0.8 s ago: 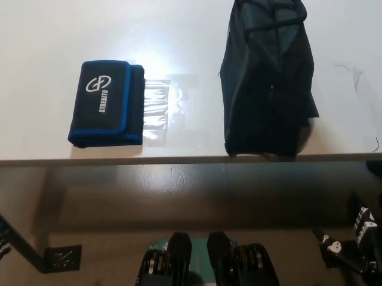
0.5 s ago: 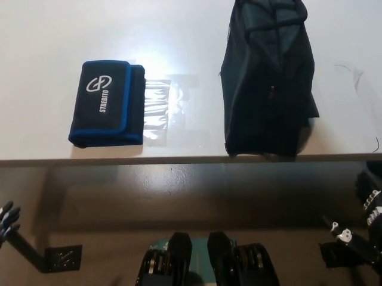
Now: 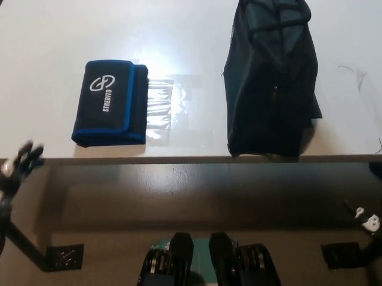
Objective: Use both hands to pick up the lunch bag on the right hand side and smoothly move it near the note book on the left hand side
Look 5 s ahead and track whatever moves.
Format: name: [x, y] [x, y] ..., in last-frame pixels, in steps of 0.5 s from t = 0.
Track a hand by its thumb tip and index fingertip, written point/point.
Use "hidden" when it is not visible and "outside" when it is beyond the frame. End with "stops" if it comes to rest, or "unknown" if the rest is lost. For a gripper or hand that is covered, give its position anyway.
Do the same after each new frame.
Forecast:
dark lunch bag: [267, 76] [267, 76] [267, 76] [267, 76] [267, 76] [261, 76] [249, 74] [223, 72] [188, 69] [170, 66] [166, 68]
left robot hand: [41, 162]/[30, 142] [63, 105]/[93, 36] [136, 2]/[156, 0] [161, 1]/[183, 5] [189, 0]/[209, 20] [208, 15]/[220, 33] [213, 25]/[221, 41] [184, 24]/[193, 38] [145, 22]/[155, 35] [124, 13]/[135, 28] [121, 18]/[133, 32]
right robot hand: [345, 201]/[381, 162] [366, 163]/[381, 122] [372, 96]/[381, 57] [341, 66]/[368, 27] [303, 46]/[342, 8] [281, 51]/[314, 17] [258, 53]/[287, 22] [228, 49]/[255, 18] [185, 41]/[212, 12] [163, 39]/[193, 9] [154, 45]/[188, 14]

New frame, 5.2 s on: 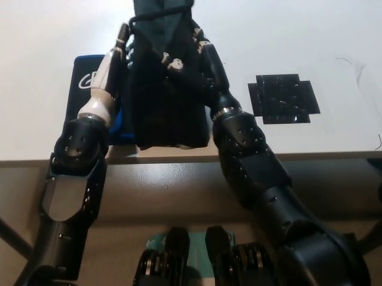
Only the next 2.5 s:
left robot hand: [125, 24]/[136, 37] [113, 42]/[107, 34] [83, 72]/[75, 49] [19, 162]/[17, 135] [23, 210]/[21, 187] [26, 236]/[21, 214]
right robot hand: [153, 49]/[190, 18] [190, 60]/[225, 12] [238, 82]/[280, 23] [295, 151]/[342, 99] [300, 203]/[345, 157] [295, 225]/[337, 177]

